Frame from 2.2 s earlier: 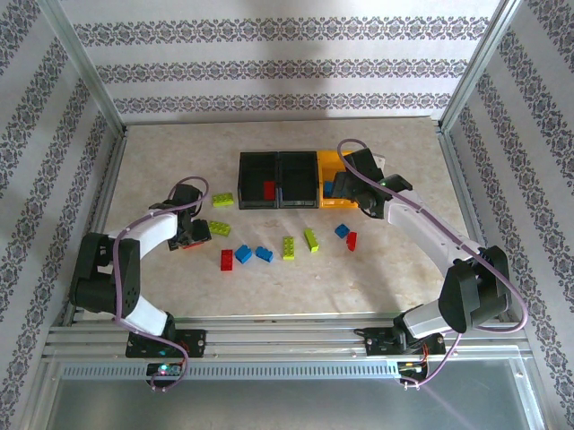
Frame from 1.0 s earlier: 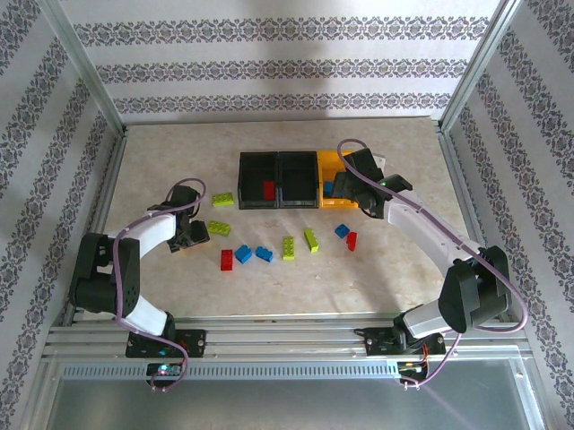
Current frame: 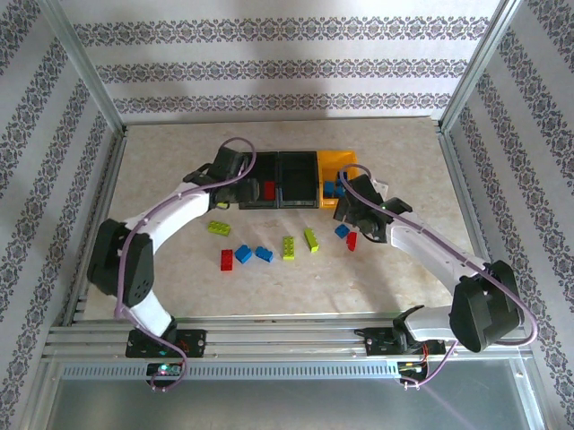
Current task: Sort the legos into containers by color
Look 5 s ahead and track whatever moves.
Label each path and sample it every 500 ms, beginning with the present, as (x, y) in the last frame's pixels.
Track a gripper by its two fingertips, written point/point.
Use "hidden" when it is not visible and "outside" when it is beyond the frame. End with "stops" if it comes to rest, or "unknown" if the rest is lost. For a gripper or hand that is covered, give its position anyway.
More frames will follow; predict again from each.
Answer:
green lego brick: (311, 239) (311, 239) (311, 239) (311, 239) (311, 239) (311, 239) (311, 239) (309, 238) (307, 233) hidden (300, 183)
robot's left gripper: (233, 192)/(251, 191) (244, 178)/(262, 180) (246, 176)/(263, 179) (247, 178)/(266, 181) (247, 178)/(269, 180) (228, 176)/(260, 177) (201, 197)/(234, 193) (184, 216)/(214, 204) stops
robot's right gripper: (346, 210)/(377, 221) (348, 214)/(379, 226) (345, 218)/(373, 228) (344, 219)/(372, 229) (338, 223)/(364, 230) (306, 238)/(330, 239) (301, 243)/(320, 243) (306, 241)/(314, 241) (302, 230)/(307, 230) (293, 186)/(298, 186) (299, 178)/(305, 178)

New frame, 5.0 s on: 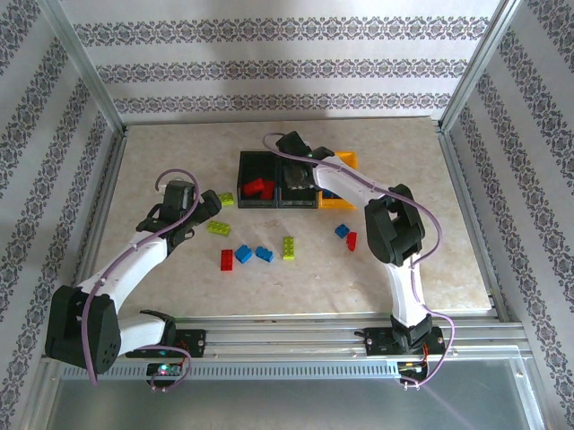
green lego brick: (219, 228) (219, 228) (219, 228) (219, 228) (219, 228) (219, 228) (217, 232) (211, 237) (208, 237) (208, 237) hidden
robot's left gripper: (184, 215)/(212, 200) (184, 217)/(211, 201) (185, 217)/(211, 202) (187, 226)/(216, 215) (195, 233)/(224, 225) (197, 228)/(226, 219) (197, 233)/(222, 226) (199, 239)/(217, 234) (202, 238)/(211, 235) (215, 228)/(224, 226) (262, 187)/(271, 187)
robot's right gripper: (299, 179)/(305, 179) (298, 185)/(306, 183) (296, 184)/(308, 182) (291, 179)/(314, 176) (304, 191)/(336, 190) (314, 195)/(347, 196) (314, 195)/(347, 197) (314, 195)/(347, 198) (317, 195)/(350, 197) (326, 195)/(359, 200) (339, 199)/(372, 207)

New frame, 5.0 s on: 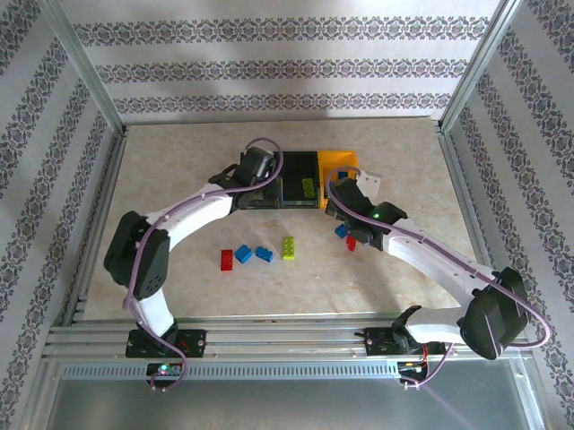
blue lego brick: (342, 231) (342, 231) (342, 231) (342, 231) (342, 231) (342, 231) (341, 232) (336, 234) (332, 235) (330, 225) hidden
robot's left gripper: (267, 185)/(276, 186) (288, 175)/(297, 176) (287, 179)/(299, 181) (283, 177)/(299, 180) (255, 179)/(287, 183) (234, 189)/(266, 191) (226, 193)/(259, 194) (224, 193)/(257, 194) (220, 192)/(253, 192) (215, 192)/(248, 190) (211, 194)/(244, 191)
robot's right gripper: (340, 199)/(373, 209) (349, 204)/(382, 216) (355, 214)/(385, 227) (344, 226)/(369, 234) (332, 218)/(356, 222) (326, 220)/(348, 222) (325, 226)/(346, 227) (325, 232)/(342, 233) (325, 233)/(336, 234) (323, 228)/(332, 228) (334, 186)/(342, 187)

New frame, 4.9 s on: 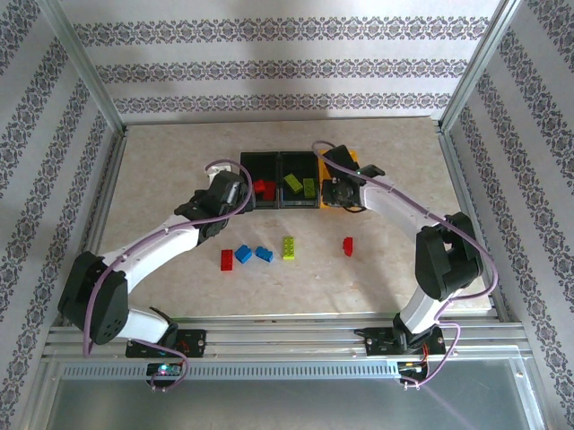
green lego brick: (288, 248) (288, 248) (288, 248) (288, 248) (288, 248) (288, 248) (288, 248) (288, 248) (293, 239) (302, 199) (305, 174)
robot's left gripper: (212, 194)/(245, 191) (209, 197)/(242, 193) (209, 198)/(242, 194) (208, 197)/(241, 194) (200, 204)/(231, 197) (191, 213)/(220, 202) (187, 216)/(216, 203) stops
robot's right gripper: (331, 198)/(338, 198) (335, 179)/(343, 180) (335, 175)/(348, 177) (335, 177)/(350, 179) (318, 199)/(336, 201) (290, 230)/(309, 231) (281, 246)/(298, 246) (282, 249)/(294, 249) (286, 246)/(294, 246) (300, 199)/(308, 200) (302, 171)/(309, 171)

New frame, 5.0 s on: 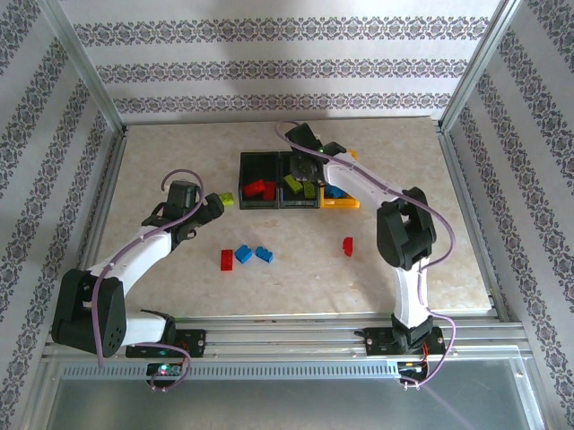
robot's left gripper: (188, 218)/(215, 204) (188, 218)/(215, 204) (189, 219)/(216, 206) (190, 220)/(217, 207) (198, 207)/(225, 196) (205, 194)/(231, 188) (205, 196)/(231, 192) (206, 200)/(229, 196) (201, 203)/(222, 199) stops
robot's right gripper: (302, 171)/(309, 171) (296, 169)/(304, 169) (295, 173)/(306, 173) (294, 173)/(311, 172) (292, 174)/(324, 171) (321, 193)/(355, 196) (339, 197)/(373, 205) stops

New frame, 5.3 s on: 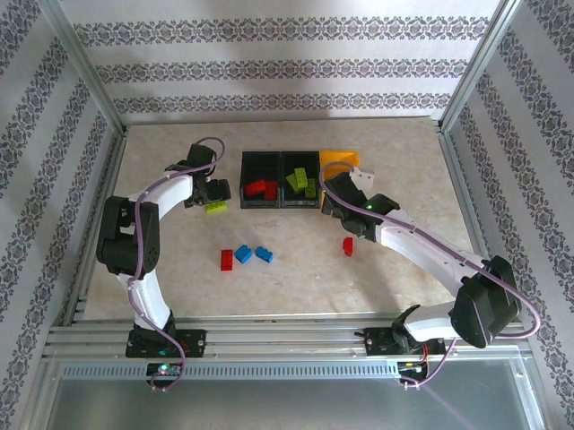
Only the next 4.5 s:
green lego brick: (215, 207) (214, 206) (213, 205) hidden hidden hidden (300, 189) stops
robot's left gripper: (198, 200)/(223, 196) (200, 205)/(225, 201) (200, 205)/(221, 202) (201, 202)/(219, 200) (221, 186)/(239, 186) (274, 177)/(292, 182) (291, 174)/(307, 183) (288, 176)/(306, 187) (284, 174)/(305, 185) (242, 174)/(274, 182)
robot's right gripper: (336, 200)/(369, 208) (335, 200)/(369, 207) (334, 200)/(368, 207) (334, 200)/(368, 207) (346, 202)/(378, 214) (362, 213)/(392, 229) (367, 216)/(394, 235) (365, 222)/(393, 239) (360, 221)/(389, 237) (316, 217)/(347, 220)

